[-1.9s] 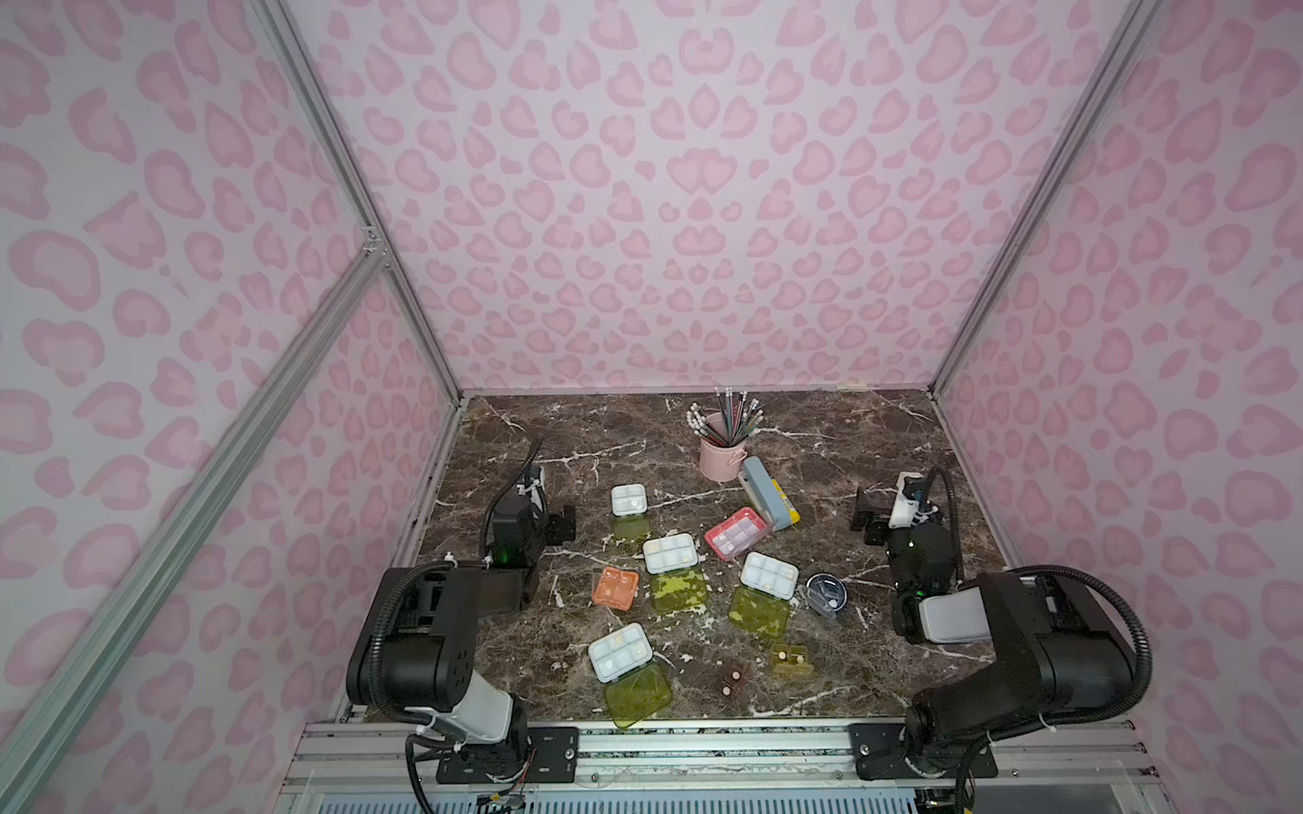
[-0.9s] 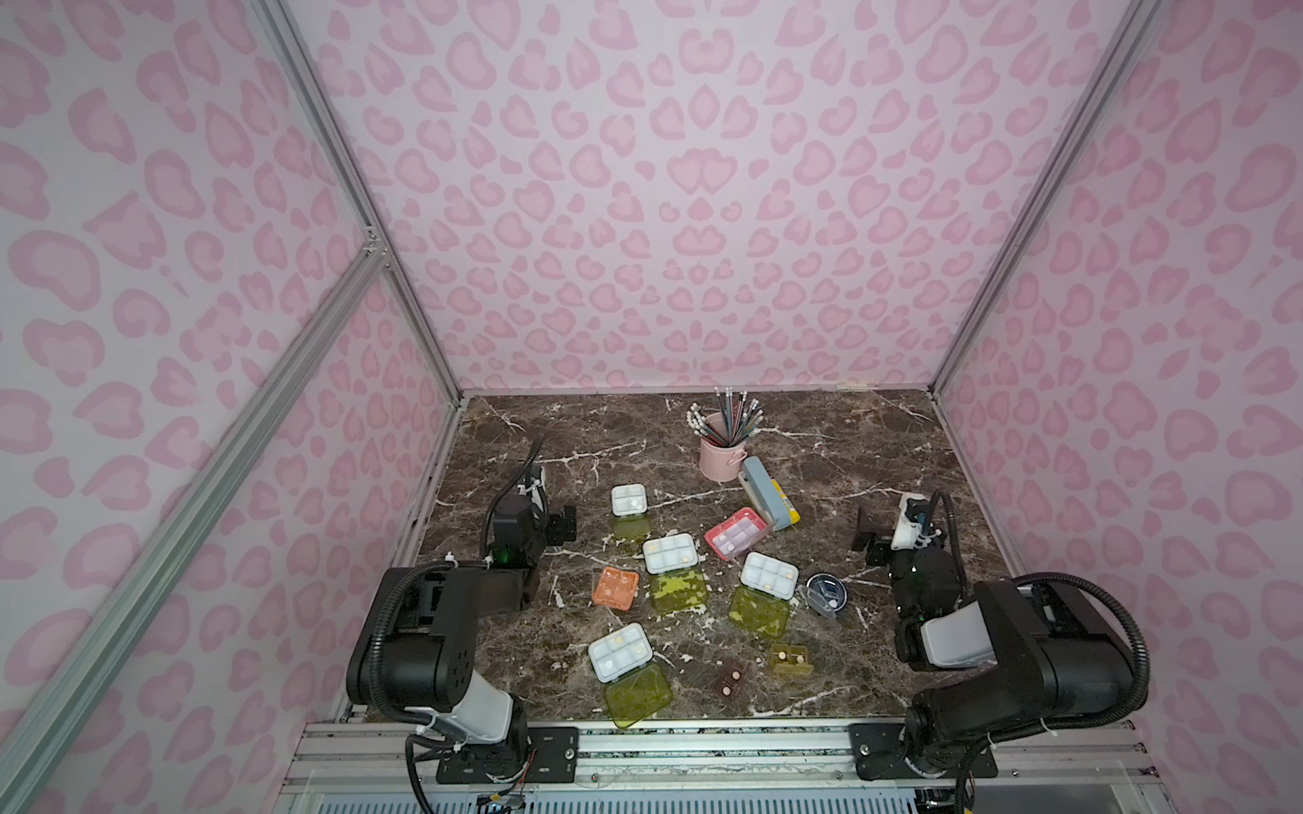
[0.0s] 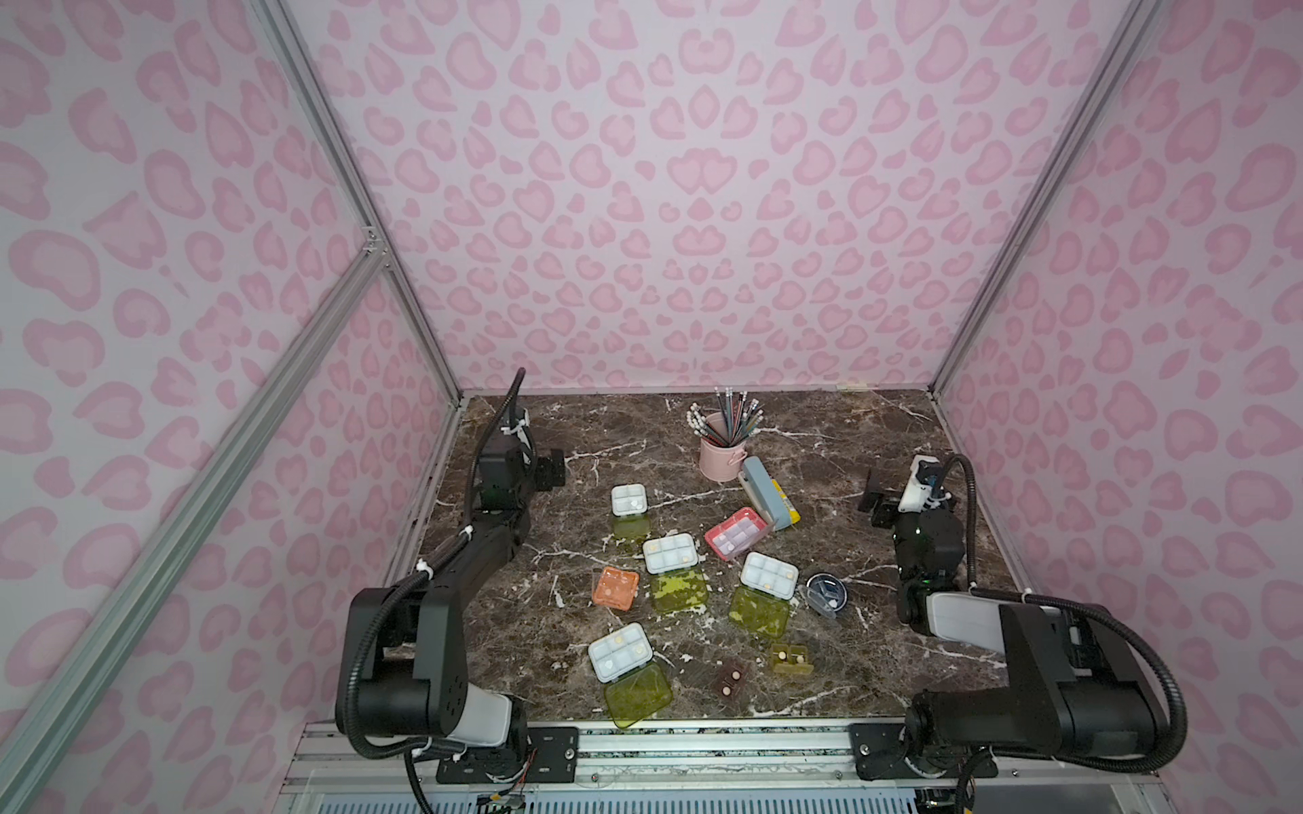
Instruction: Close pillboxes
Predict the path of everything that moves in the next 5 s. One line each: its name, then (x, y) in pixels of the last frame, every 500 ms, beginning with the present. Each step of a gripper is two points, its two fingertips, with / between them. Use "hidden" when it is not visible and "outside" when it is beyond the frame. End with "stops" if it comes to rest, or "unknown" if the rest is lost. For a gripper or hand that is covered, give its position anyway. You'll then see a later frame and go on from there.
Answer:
robot's left gripper: (504, 450)/(555, 449) (509, 413)/(561, 402) (593, 477)/(641, 478) (610, 559)/(656, 568) (600, 597)/(647, 602) (622, 633)/(670, 645) (643, 614)/(693, 626) (656, 608)/(706, 619) (661, 604)/(710, 616) stops
robot's right gripper: (874, 470)/(928, 478) (889, 378)/(942, 389) (793, 446)/(837, 444) (779, 540)/(825, 533) (763, 585)/(807, 575) (745, 630)/(787, 619) (802, 580)/(848, 584) (806, 590)/(850, 594) (797, 592)/(838, 595) stops

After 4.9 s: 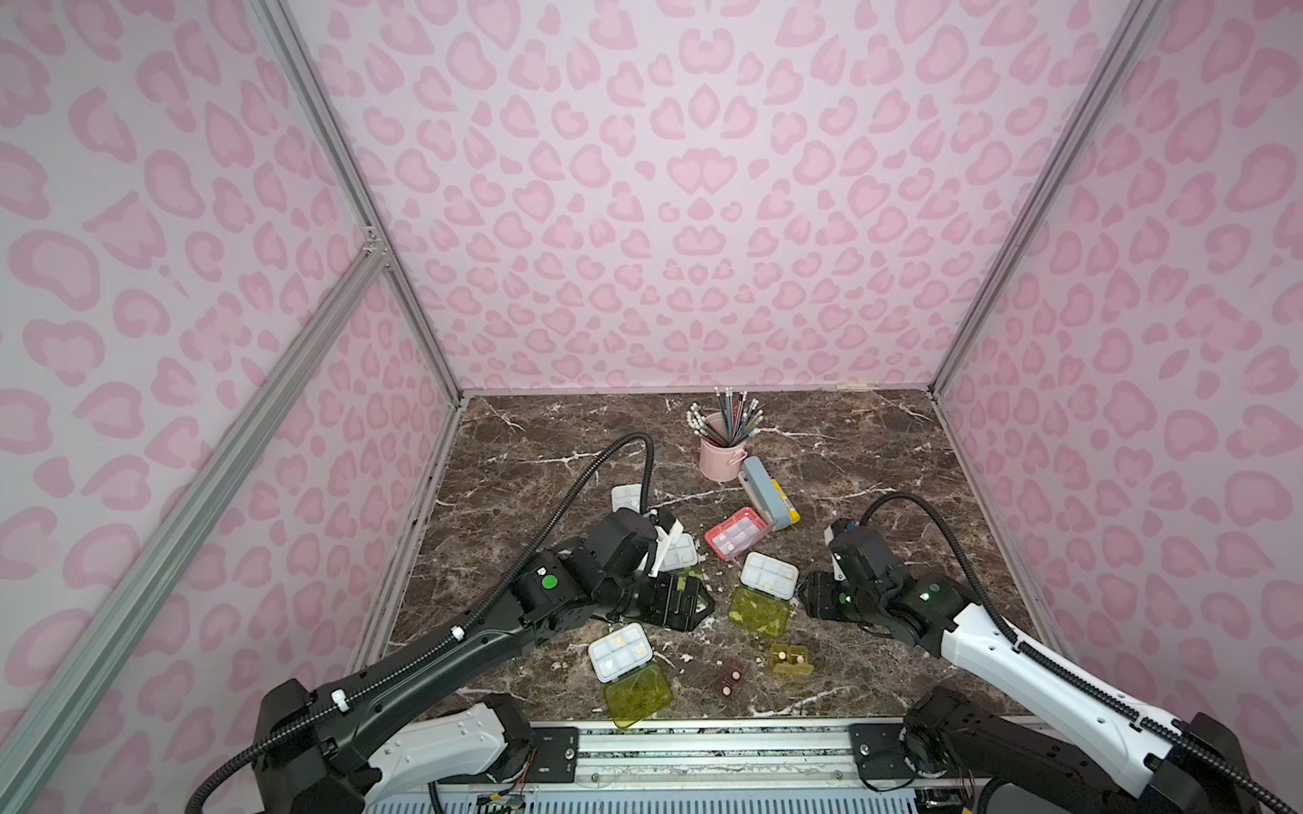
robot's right gripper: (800, 592)/(830, 595) (805, 595)/(829, 597) (809, 597)/(824, 599) (808, 591)/(815, 592) (814, 589)/(815, 589) (803, 577)/(805, 577) (808, 581)/(809, 581) (812, 580)/(820, 583) (807, 570)/(841, 581) (812, 569)/(859, 586) (810, 576)/(855, 595)

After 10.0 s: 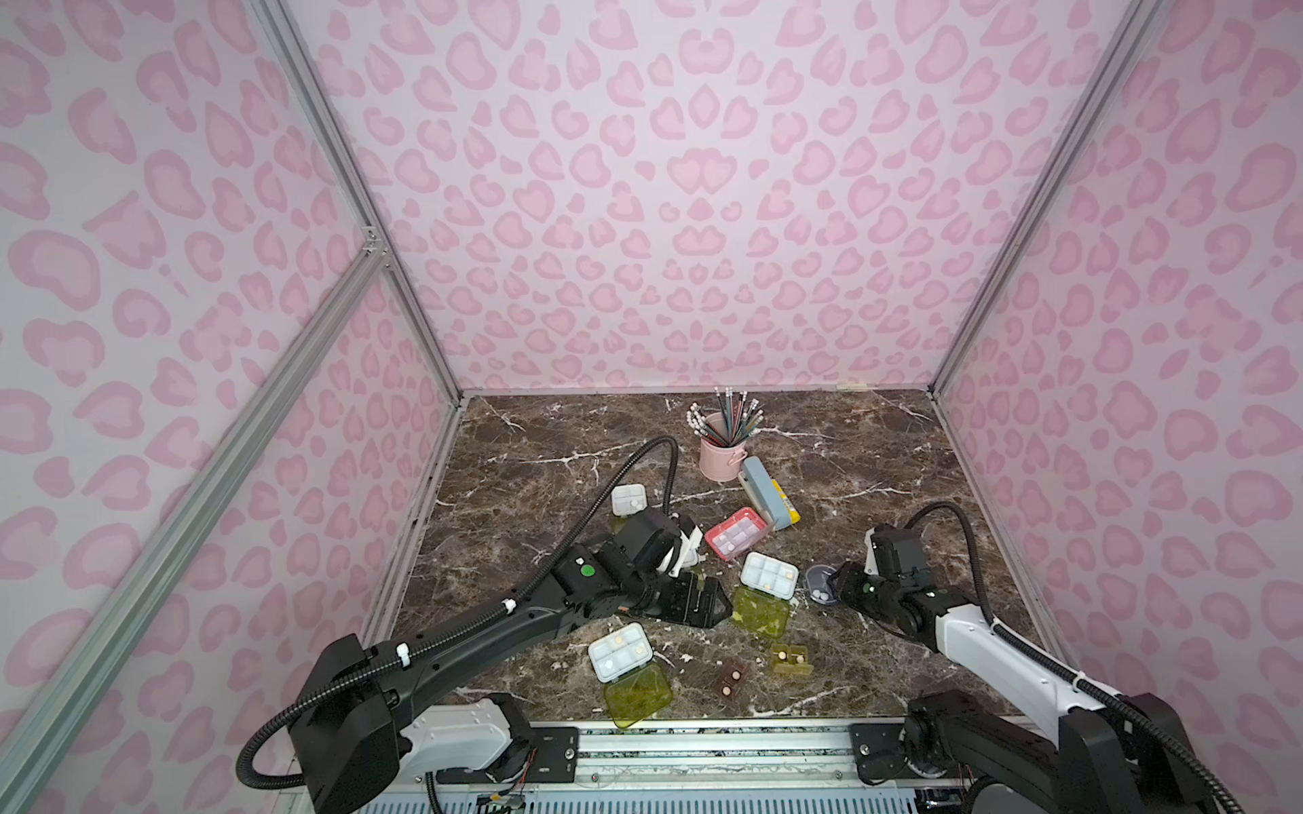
robot's left gripper: (684, 604)/(731, 611) (683, 594)/(730, 602) (666, 597)/(711, 606) (654, 618)/(699, 626) (667, 630)/(714, 639) (688, 614)/(736, 624) (692, 560)/(733, 560) (709, 526)/(732, 523) (711, 518)/(726, 515) stops
robot's right gripper: (830, 582)/(848, 591) (831, 569)/(857, 582) (821, 564)/(849, 575) (800, 606)/(827, 613) (795, 620)/(824, 628) (787, 602)/(817, 610) (765, 562)/(793, 567) (752, 546)/(777, 549) (750, 546)/(772, 548) (742, 536)/(764, 539) (736, 536)/(757, 539)

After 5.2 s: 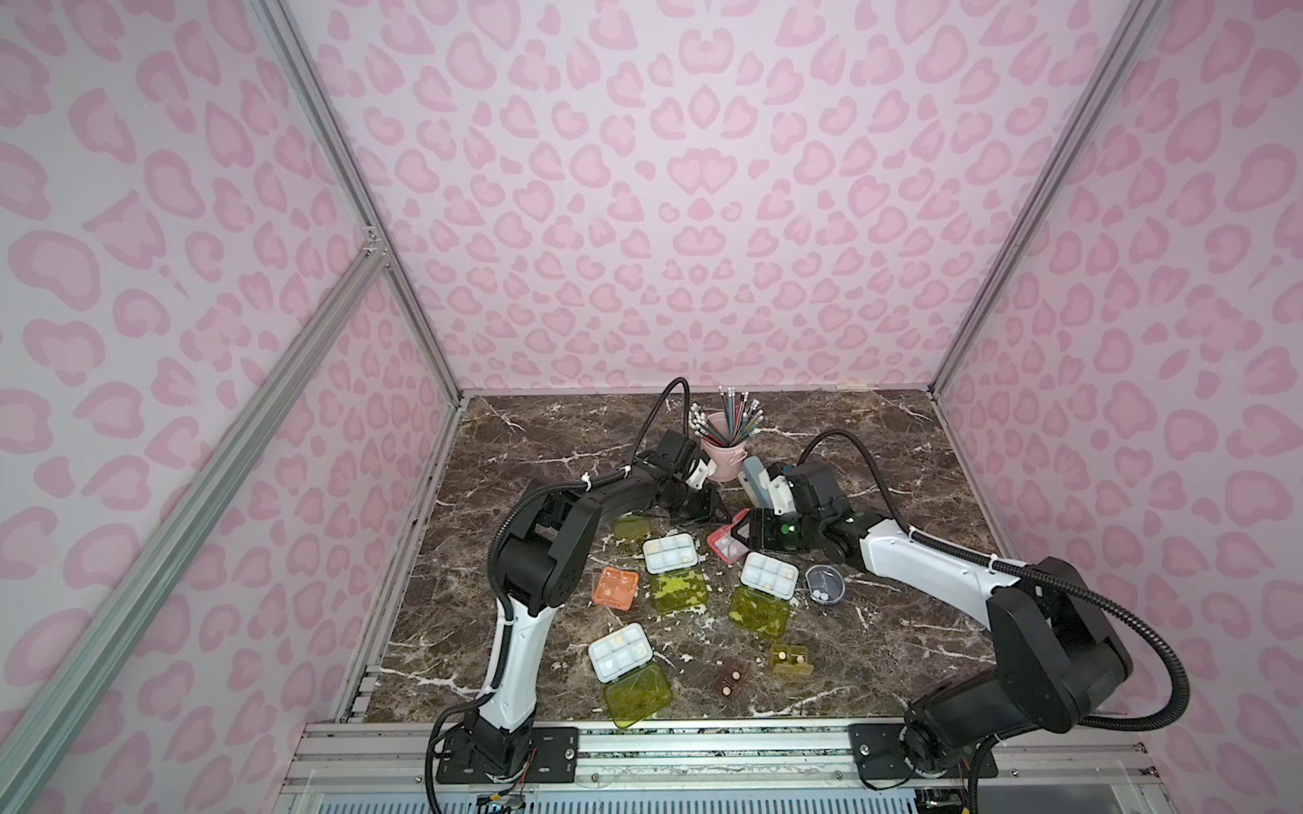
robot's left gripper: (723, 524)/(733, 521) (726, 525)/(735, 522) (717, 514)/(728, 512) (711, 521)/(723, 518) (703, 532)/(718, 528) (713, 551)/(736, 544) (720, 562)/(744, 554) (718, 558)/(742, 550) (713, 551)/(737, 542) stops

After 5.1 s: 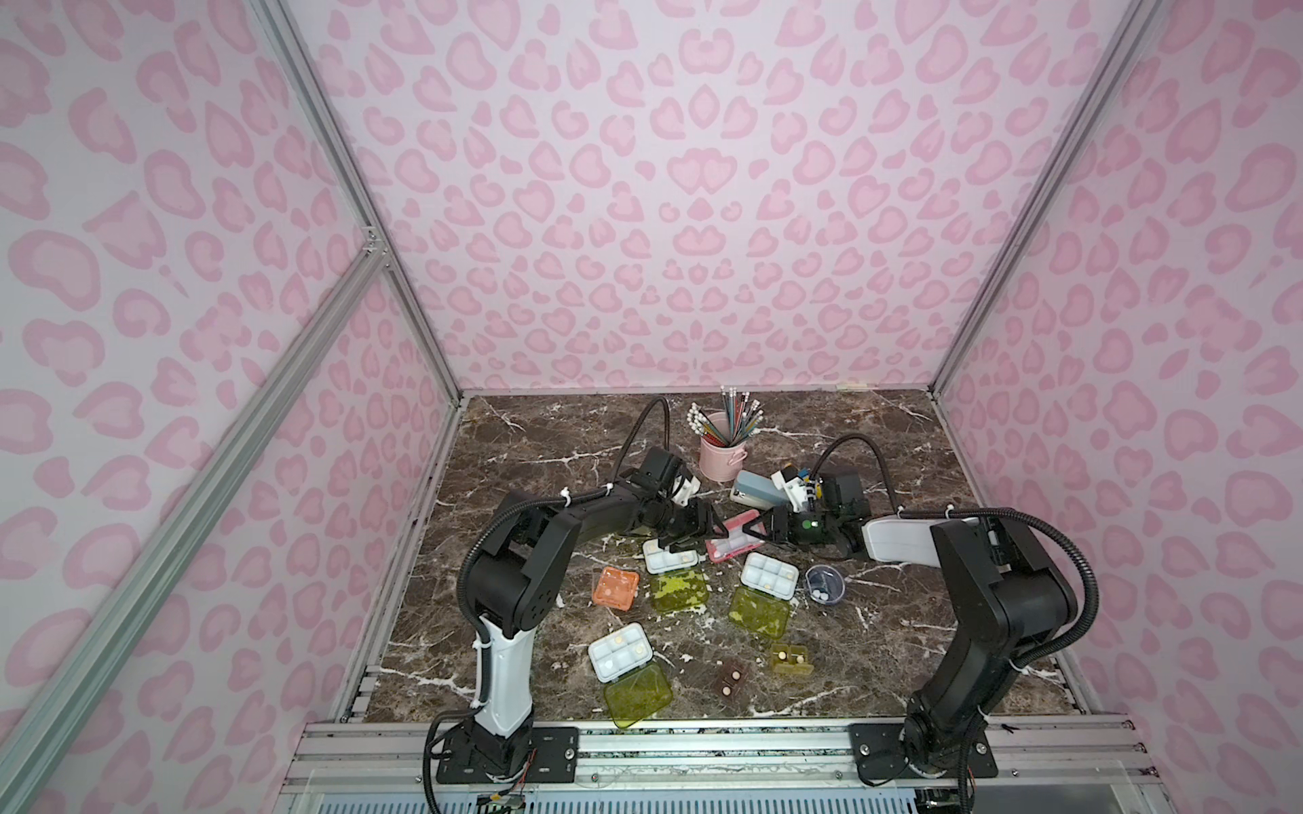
red rectangular pillbox: (735, 537) (743, 537) (748, 520) (753, 503) (757, 486) (759, 486) (761, 491) (752, 504) (738, 518) stops
robot's left gripper: (706, 544)/(728, 534) (701, 531)/(723, 520) (706, 533)/(726, 520) (725, 505)/(742, 489) (744, 496)/(756, 481) (747, 492)/(755, 482) (725, 496)/(742, 481) (683, 509)/(708, 497) (667, 524)/(693, 513) stops
robot's right gripper: (745, 529)/(751, 533) (753, 531)/(758, 534) (762, 517)/(766, 522) (768, 489)/(769, 493) (771, 482)/(772, 486) (773, 480)/(773, 485) (775, 484)/(776, 489) (761, 498)/(765, 503) (746, 511)/(751, 516) (743, 519)/(754, 529) (750, 514)/(765, 526)

